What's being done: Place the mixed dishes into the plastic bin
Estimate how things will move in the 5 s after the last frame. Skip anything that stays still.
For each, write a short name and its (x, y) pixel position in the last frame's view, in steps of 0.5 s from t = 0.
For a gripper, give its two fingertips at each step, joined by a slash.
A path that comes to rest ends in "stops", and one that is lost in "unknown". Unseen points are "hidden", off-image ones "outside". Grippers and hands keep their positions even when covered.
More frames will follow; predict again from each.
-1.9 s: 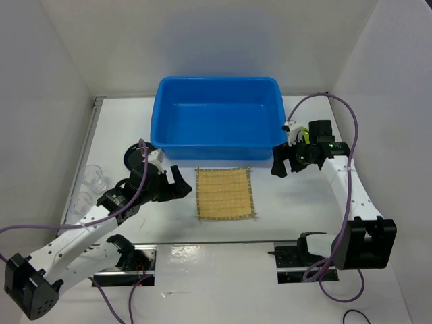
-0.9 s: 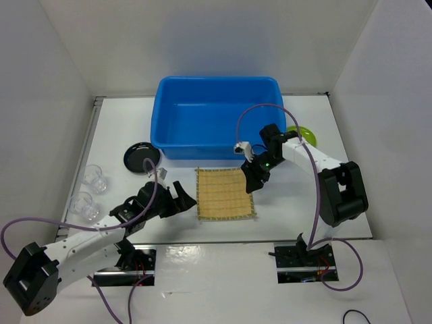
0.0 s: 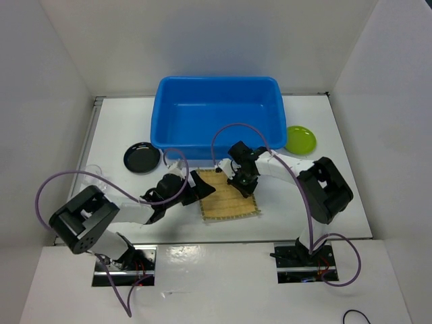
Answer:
bamboo mat: (228, 193) (233, 191) (230, 195) (232, 163) (230, 137) (228, 120) (230, 125) stops
robot's left gripper: (200, 195)/(214, 189) (211, 194)/(213, 193) (212, 194)/(213, 193) (206, 176)/(207, 175) (209, 104)/(210, 103) (212, 116)/(212, 115) (207, 127)/(216, 118) (194, 112)/(210, 103) (168, 110)/(191, 107) (139, 133)/(164, 131) (139, 144)/(163, 142)
robot's right gripper: (245, 196)/(245, 196) (249, 195)/(249, 195) (272, 165)/(272, 165) (298, 156)/(298, 156) (311, 157)/(311, 157) (313, 157)/(313, 157) (304, 164)/(322, 160) (307, 163)/(330, 159) (316, 158)/(338, 158) (308, 148)/(324, 152) (303, 140)/(313, 144)

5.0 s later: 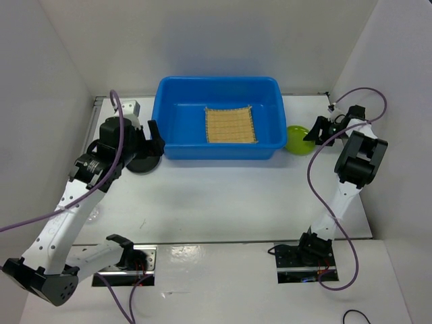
green plate: (300, 140) (292, 149) (302, 123) (278, 81) (241, 122) (235, 122) stops
black plate: (142, 157) (142, 157) (142, 157) (142, 157) (142, 157) (142, 157) (142, 157) (142, 157) (142, 157) (146, 150) (135, 134)
robot's left gripper: (138, 144)/(163, 142) (136, 148)/(161, 146) (136, 150)/(160, 147) (136, 151)/(160, 149) (125, 155)/(148, 148) (123, 160)/(144, 152) (122, 168)/(136, 154) (124, 164)/(137, 148) (123, 169)/(136, 155) (136, 156)/(136, 156) (125, 149)/(125, 149)
robot's right gripper: (303, 140)/(312, 143) (307, 148)/(307, 148) (328, 124)/(328, 124) (297, 77)/(297, 77) (254, 115)/(254, 115) (238, 112)/(251, 108) (273, 121)/(295, 112) (290, 163)/(313, 155) (294, 159)/(318, 153) stops

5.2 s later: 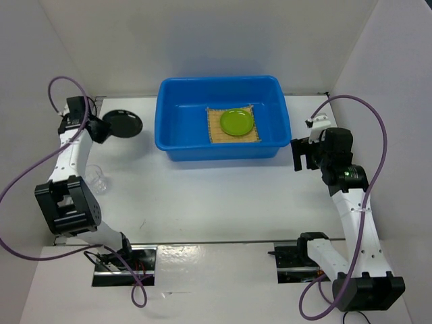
black plate: (122, 124) (168, 96) (232, 95) (237, 111) (234, 121) (231, 123) stops
clear plastic cup: (95, 178) (95, 178) (95, 178) (95, 178) (95, 178) hidden hidden (95, 178) (95, 175) (97, 168) (132, 138)
robot's left gripper: (111, 133)/(111, 133) (154, 88)/(154, 88) (220, 99)/(220, 99) (223, 119)/(223, 119) (217, 126)/(231, 117) (171, 77)/(194, 67) (101, 159)/(123, 150) (94, 170)/(114, 157) (96, 176)/(113, 162) (103, 159)/(103, 159) (149, 69)/(149, 69)

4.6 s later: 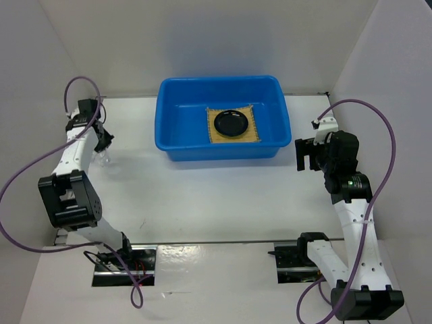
clear plastic cup: (99, 155) (138, 134) (178, 114) (192, 113) (193, 116) stops
clear plastic cup: hidden hidden (84, 206) (84, 206) (84, 206) (84, 206) (84, 206) (84, 206) (90, 203) (116, 153) (161, 117)
robot's left gripper: (105, 147)/(105, 147) (166, 66)/(166, 66) (195, 105)/(195, 105) (197, 112)/(198, 112) (178, 100)/(199, 98) (101, 161)/(119, 149) (90, 187)/(103, 171) (85, 192)/(95, 175) (90, 203)/(96, 190) (107, 156)/(107, 156) (179, 104)/(180, 104)

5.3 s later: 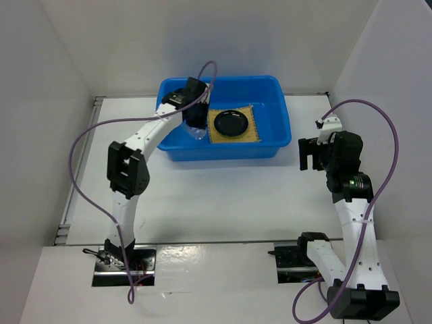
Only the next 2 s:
robot's left gripper: (203, 127)/(203, 127) (199, 132)/(199, 132) (186, 128)/(205, 132) (156, 108)/(182, 111) (133, 148)/(158, 150)

